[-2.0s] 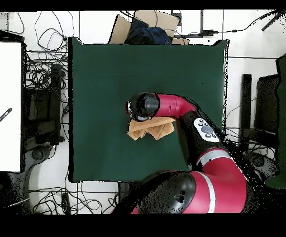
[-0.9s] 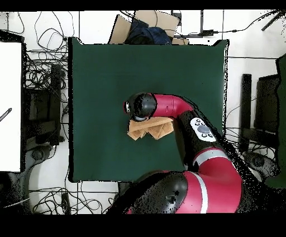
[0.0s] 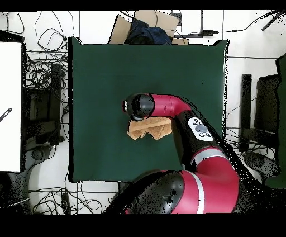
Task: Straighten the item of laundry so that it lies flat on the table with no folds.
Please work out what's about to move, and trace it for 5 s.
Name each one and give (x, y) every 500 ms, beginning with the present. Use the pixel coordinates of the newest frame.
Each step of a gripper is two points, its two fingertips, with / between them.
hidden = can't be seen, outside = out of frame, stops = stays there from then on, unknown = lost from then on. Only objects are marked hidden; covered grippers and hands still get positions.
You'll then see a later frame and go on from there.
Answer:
orange towel: (150, 124) (150, 124) (150, 124) (150, 124) (151, 124) (150, 124) (150, 124) (150, 125) (149, 125) (147, 126) (143, 129)
gripper: (128, 105)/(136, 104) (128, 105)/(136, 104) (128, 105)/(136, 104) (129, 106)/(137, 105) (133, 106)/(141, 105) (137, 105)/(137, 105) (136, 105)/(137, 105) (135, 106)/(135, 106) (135, 109)/(135, 108) (134, 111)/(134, 111) (132, 116)/(133, 116)

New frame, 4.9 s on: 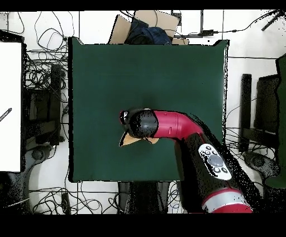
orange towel: (144, 128) (138, 134) (135, 134) (131, 136) (136, 134) (146, 132) (149, 133) (144, 130) (130, 135) (131, 136) (135, 140)
gripper: (133, 114)/(133, 114) (132, 121)/(132, 121) (129, 122)/(130, 122) (125, 125)/(125, 125) (125, 123)/(126, 123) (146, 121)/(146, 121) (146, 122)/(146, 122) (132, 121)/(132, 121) (114, 128)/(114, 128) (116, 129)/(117, 129) (129, 133)/(129, 133)

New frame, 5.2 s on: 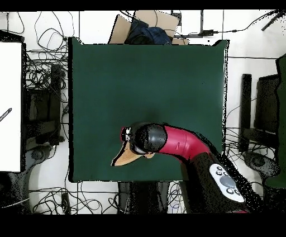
orange towel: (137, 142) (141, 137) (143, 137) (145, 139) (152, 140) (158, 138) (160, 136) (165, 135) (167, 134) (171, 132) (171, 132)
gripper: (132, 133)/(133, 133) (137, 128)/(137, 128) (136, 130)/(137, 130) (139, 131)/(139, 131) (151, 132)/(152, 132) (156, 130)/(157, 130) (158, 128)/(159, 128) (166, 127)/(166, 127) (167, 125)/(168, 125) (159, 128)/(168, 129) (154, 129)/(163, 130)

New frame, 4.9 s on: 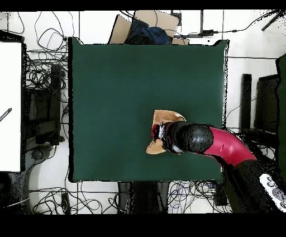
gripper: (155, 130)/(164, 130) (144, 128)/(153, 128) (136, 132)/(144, 132) (138, 131)/(146, 130) (140, 127)/(148, 126) (144, 123)/(153, 122) (150, 123)/(158, 122) (151, 126)/(160, 125) (152, 124)/(160, 123) (150, 123)/(158, 122) (153, 121)/(161, 120)

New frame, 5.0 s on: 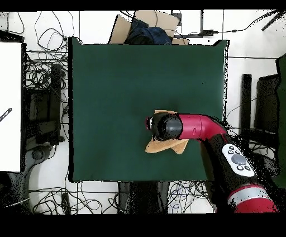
gripper: (153, 121)/(161, 120) (154, 121)/(163, 120) (155, 120)/(163, 119) (158, 116)/(166, 115) (157, 110)/(165, 109) (151, 108)/(160, 106) (149, 107)/(158, 106) (145, 111)/(153, 110) stops

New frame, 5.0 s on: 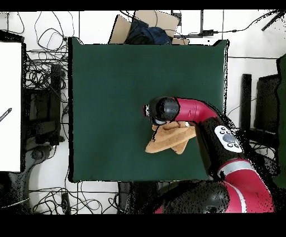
gripper: (147, 110)/(156, 110) (146, 111)/(154, 110) (147, 108)/(155, 107) (151, 108)/(159, 107) (152, 111)/(160, 111) (155, 117)/(163, 117) (150, 117)/(158, 117) (145, 116)/(153, 115) (145, 116)/(153, 115) (146, 117)/(154, 116) (146, 120)/(154, 119)

